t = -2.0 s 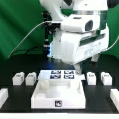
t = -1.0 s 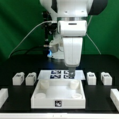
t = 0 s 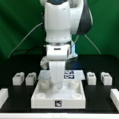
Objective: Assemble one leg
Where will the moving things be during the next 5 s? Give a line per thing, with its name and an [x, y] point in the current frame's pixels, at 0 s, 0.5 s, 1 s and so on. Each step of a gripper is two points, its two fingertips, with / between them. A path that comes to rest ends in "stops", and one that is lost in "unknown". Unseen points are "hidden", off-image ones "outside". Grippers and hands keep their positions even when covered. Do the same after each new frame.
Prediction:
white square tabletop: [59, 94] [58, 95] [57, 97] [61, 97] [76, 100] [90, 103] stops
gripper: [59, 89]/[60, 81] [59, 86]/[59, 83] [59, 85]/[59, 85] [62, 86]/[62, 85] [83, 91]/[83, 90] [87, 91]/[86, 90] [87, 95]/[85, 87] [87, 96]/[85, 87] [86, 90]/[87, 82] [95, 77]/[106, 72] [103, 77]/outside

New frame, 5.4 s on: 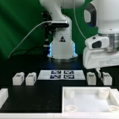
white table leg with tags: [107, 79] [107, 79] [107, 79] [107, 79] [108, 79] [108, 79] [108, 76] [107, 61] [109, 58] [113, 59] [112, 60]
gripper: [103, 78]/outside [102, 72]/[118, 72] [102, 75]/[118, 74] [101, 78]/[117, 77] [100, 79]/[116, 78] [105, 79]/[112, 78] [104, 78]/[112, 78] [103, 62]/[111, 61] [105, 58]/[114, 56] [107, 55]/[118, 54] [107, 57]/[118, 56]

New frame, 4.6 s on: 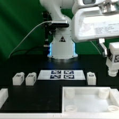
white table leg with tags: [114, 59] [112, 64] [111, 83] [113, 92] [114, 93] [115, 95] [115, 96] stops
gripper: [109, 56]/outside [106, 58]/[117, 57] [104, 82]/[115, 81] [106, 90]/[117, 88] [108, 90]/[118, 88] [108, 94]/[118, 92] [108, 94]/[118, 93] [103, 96]/outside [102, 96]/outside [99, 83]/outside [103, 80]/outside

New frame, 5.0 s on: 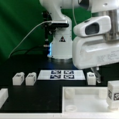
gripper: [103, 80]/outside [102, 90]/outside [104, 93]/outside [112, 91]/outside [108, 92]/outside [110, 91]/[118, 95] [113, 91]/outside [108, 86]/outside [105, 91]/outside [111, 91]/outside [110, 90]/outside

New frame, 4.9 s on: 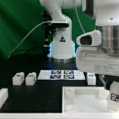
gripper: [111, 90]/outside [109, 89]/[115, 92] [106, 88]/outside [105, 89]/outside [103, 94]/outside [108, 92]/outside [107, 90]/[114, 93] [117, 88]/outside [109, 87]/outside [103, 90]/outside [110, 94]/outside

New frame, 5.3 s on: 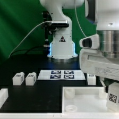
gripper: [111, 94]/outside [116, 94]/[118, 98] [118, 94]/[118, 100] [109, 92]/outside [102, 94]/outside [109, 95]/outside [108, 96]/outside [105, 95]/outside [101, 95]/outside [104, 96]/[118, 99] [107, 96]/[116, 99]

